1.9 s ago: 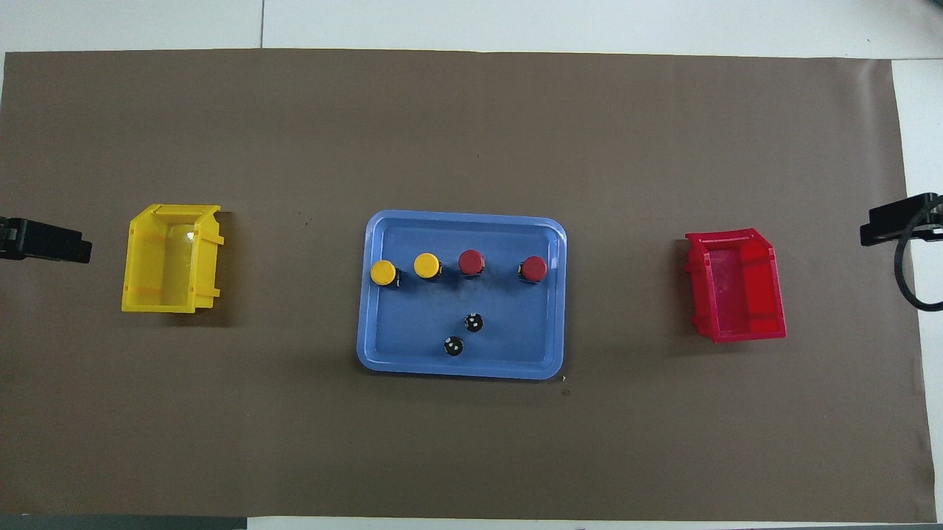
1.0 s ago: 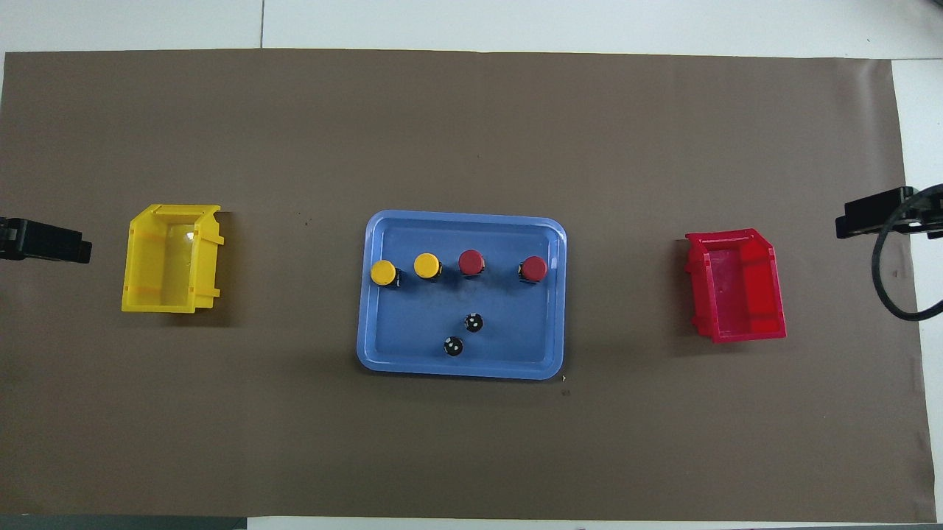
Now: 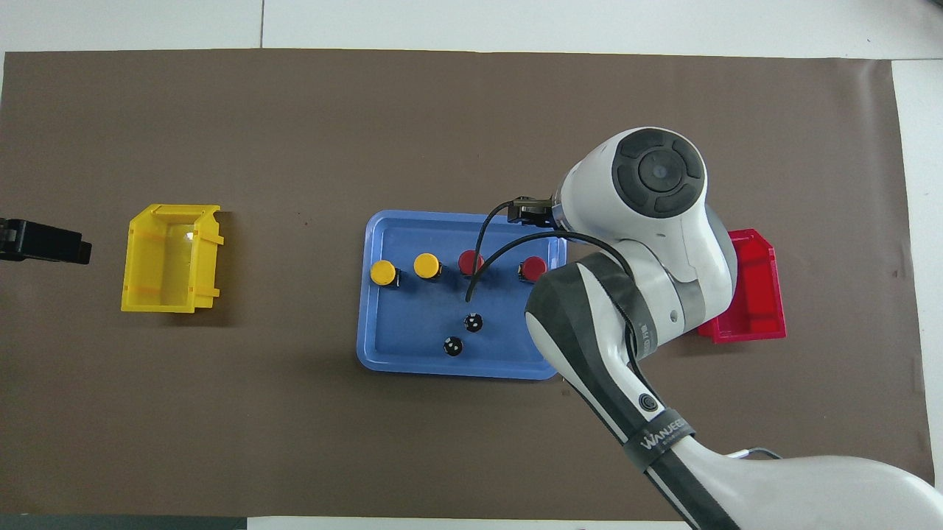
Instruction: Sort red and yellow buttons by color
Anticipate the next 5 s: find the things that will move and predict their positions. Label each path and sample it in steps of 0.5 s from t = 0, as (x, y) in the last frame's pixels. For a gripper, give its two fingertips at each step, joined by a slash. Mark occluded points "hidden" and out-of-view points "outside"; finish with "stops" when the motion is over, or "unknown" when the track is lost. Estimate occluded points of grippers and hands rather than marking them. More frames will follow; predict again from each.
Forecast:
red push button: (532, 269) (532, 269) (532, 269) (532, 269) hidden hidden hidden (781, 300) hidden hidden (740, 312)
robot's left gripper: (80, 251)/outside (80, 251)/outside (80, 251)/outside (80, 251)/outside (52, 253)/outside (170, 216)/(92, 220) (334, 223)/(275, 229) (388, 252)/(336, 259) (396, 262)/(350, 269) (391, 262)/(359, 267) (399, 270)/(372, 275)
robot's right gripper: (586, 225)/(527, 220) (570, 247)/(517, 244) (561, 257)/(518, 257) (559, 263)/(519, 264) (553, 266)/(519, 267) (552, 261)/(528, 263) (745, 249)/(717, 254) (793, 301)/(768, 305) (763, 303)/(739, 307) (752, 307)/(728, 312) (765, 299)/(731, 305)

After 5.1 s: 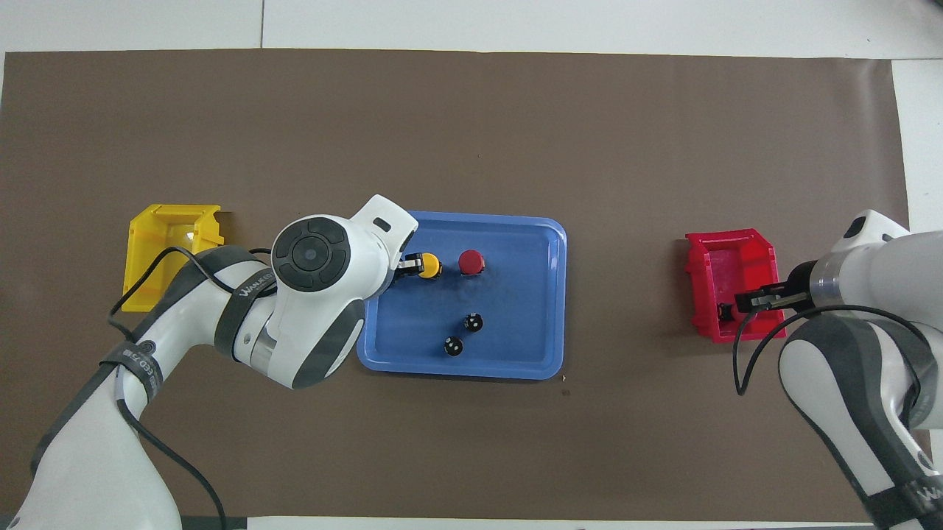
yellow push button: hidden (243, 261) (106, 252) (142, 260) (161, 268) (165, 269) (165, 269) hidden (165, 269) stops
robot's left gripper: (395, 268)/(372, 273) (274, 251)/(241, 257) (103, 242)/(74, 247) (150, 253)/(124, 258) (175, 263)/(151, 267) (182, 265)/(147, 270) (146, 241)/(102, 247) (312, 225)/(249, 234) (450, 258)/(397, 270) (438, 260)/(406, 268) (412, 235)/(387, 241)
robot's right gripper: (779, 289)/(743, 297) (778, 252)/(727, 258) (546, 217)/(494, 211) (492, 244)/(448, 242) (494, 252)/(453, 251) (487, 262)/(452, 262) (504, 241)/(479, 240) (701, 237)/(672, 239) (774, 268)/(748, 271) (752, 270)/(729, 273) (742, 273)/(719, 276)

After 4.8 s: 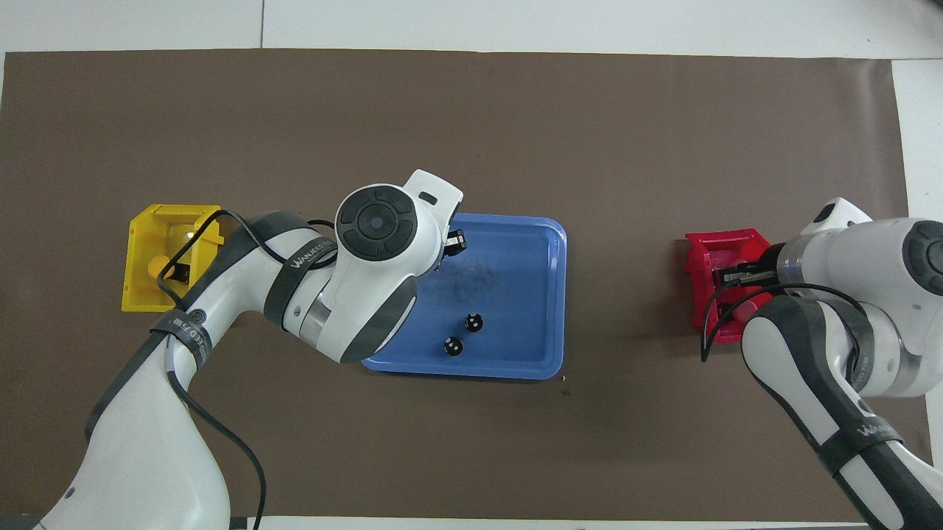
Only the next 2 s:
yellow push button: hidden (236, 194) (175, 196) (157, 219) (163, 231)
robot's left gripper: (433, 254)/(410, 261) (289, 195)/(262, 199) (164, 185)/(137, 192) (162, 208)/(137, 215) (167, 221)/(143, 229)
robot's right gripper: (744, 272)/(721, 275) (741, 274)/(717, 277) (766, 260)/(728, 265) (888, 246)/(816, 255) outside/(890, 249)

